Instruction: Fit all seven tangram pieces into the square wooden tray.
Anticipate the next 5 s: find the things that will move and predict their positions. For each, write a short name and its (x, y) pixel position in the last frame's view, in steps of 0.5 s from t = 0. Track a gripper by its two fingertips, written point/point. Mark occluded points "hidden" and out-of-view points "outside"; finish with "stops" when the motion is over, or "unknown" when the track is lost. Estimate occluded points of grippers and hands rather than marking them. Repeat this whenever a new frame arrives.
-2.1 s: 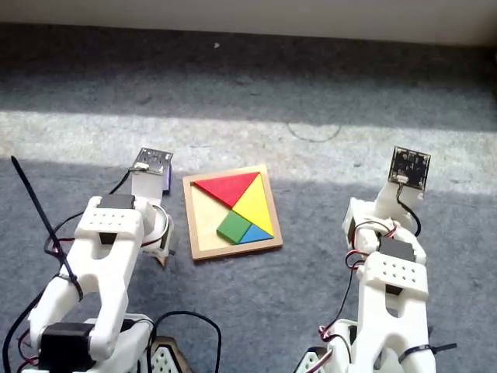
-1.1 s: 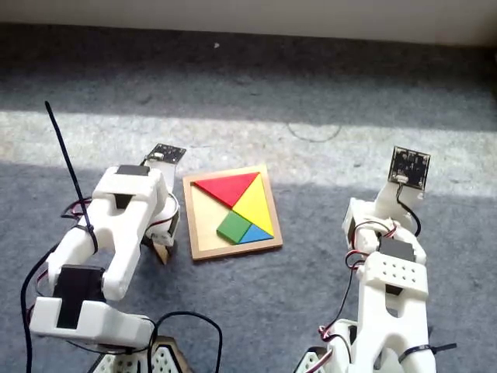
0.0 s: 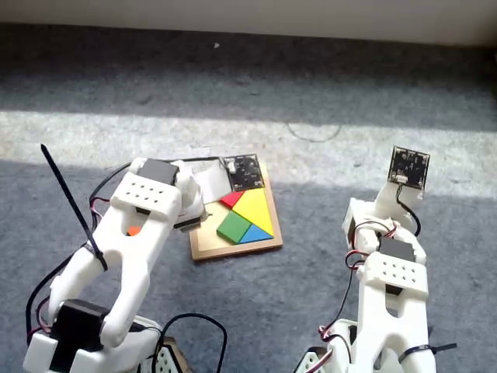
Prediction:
small tan triangle: (198, 218) (205, 229) (209, 231) (211, 221) (211, 216) (214, 216) (217, 215) (219, 212) (221, 209) (222, 206) (223, 206)
left gripper: (193, 210)/(190, 228) (200, 219)/(195, 237) (203, 219)/(197, 237) (202, 209)/(198, 226) (200, 204)/(201, 219) (201, 205)/(202, 220) (203, 206)/(204, 223) (188, 206)/(194, 219) (162, 204)/(176, 211) (136, 202)/(158, 204) (125, 212)/(149, 217)

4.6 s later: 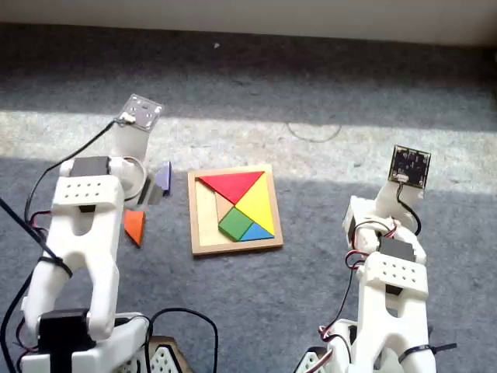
orange parallelogram: (134, 221) (134, 221) (132, 221) (135, 216) (162, 196) (205, 200) (207, 205) (206, 206) (206, 207) (205, 204) (205, 202)
left gripper: (130, 201)/(155, 203) (124, 215)/(147, 220) (122, 218)/(143, 223) (125, 213)/(146, 218) (152, 197)/(172, 201) (195, 198)/(217, 201) (196, 204)/(217, 207) (195, 207)/(214, 210) (193, 209)/(211, 213) (192, 200)/(209, 203) (191, 192)/(207, 194)

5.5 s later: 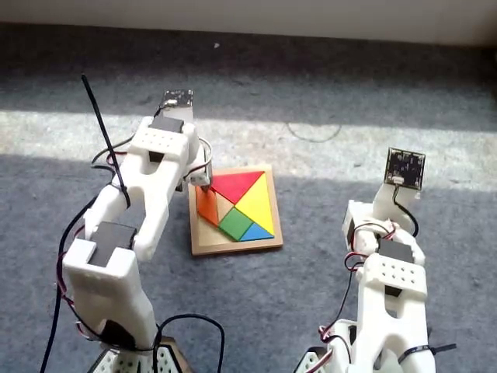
purple triangle: hidden (159, 182) (159, 182) (158, 181) (157, 181) (154, 181) (150, 187) (144, 200) hidden hidden hidden
left gripper: (192, 186)/(207, 189) (165, 178)/(184, 181) (154, 182)/(177, 191) (151, 180)/(174, 189) (150, 176)/(172, 184) (147, 176)/(165, 184) (143, 181)/(161, 189) (147, 196)/(163, 205) (170, 207)/(179, 222) (193, 219)/(196, 238) (203, 223)/(207, 242)

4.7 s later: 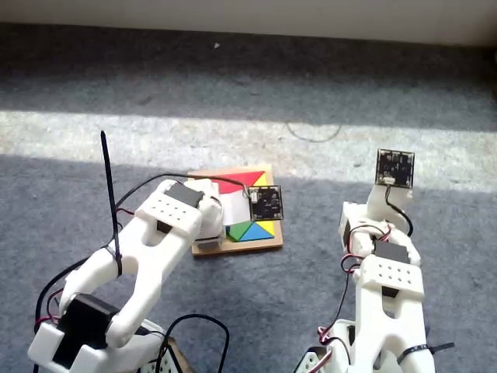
left gripper: (204, 225)/(204, 246) (202, 221)/(210, 239) (183, 218)/(192, 230) (173, 226)/(180, 232) (180, 231)/(186, 237) (187, 231)/(192, 236) (191, 230)/(195, 236) (195, 230)/(200, 235) (196, 221)/(202, 227) (191, 209)/(197, 213) (167, 197)/(174, 200)

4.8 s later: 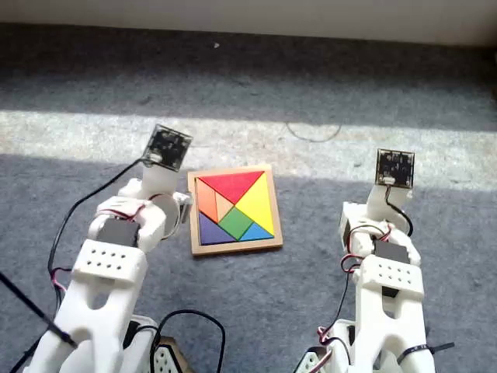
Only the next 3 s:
left gripper: (182, 200)/(189, 204) (144, 192)/(151, 195) (123, 185)/(131, 187) (124, 187)/(131, 189) (129, 200)/(137, 202) (143, 253)/(152, 255) (147, 267)/(156, 270)
right gripper: (353, 229)/(363, 232) (347, 213)/(354, 213) (341, 203)/(347, 202) (339, 189)/(344, 188) (318, 224)/(324, 222) (334, 272)/(342, 274) (352, 287)/(360, 291)

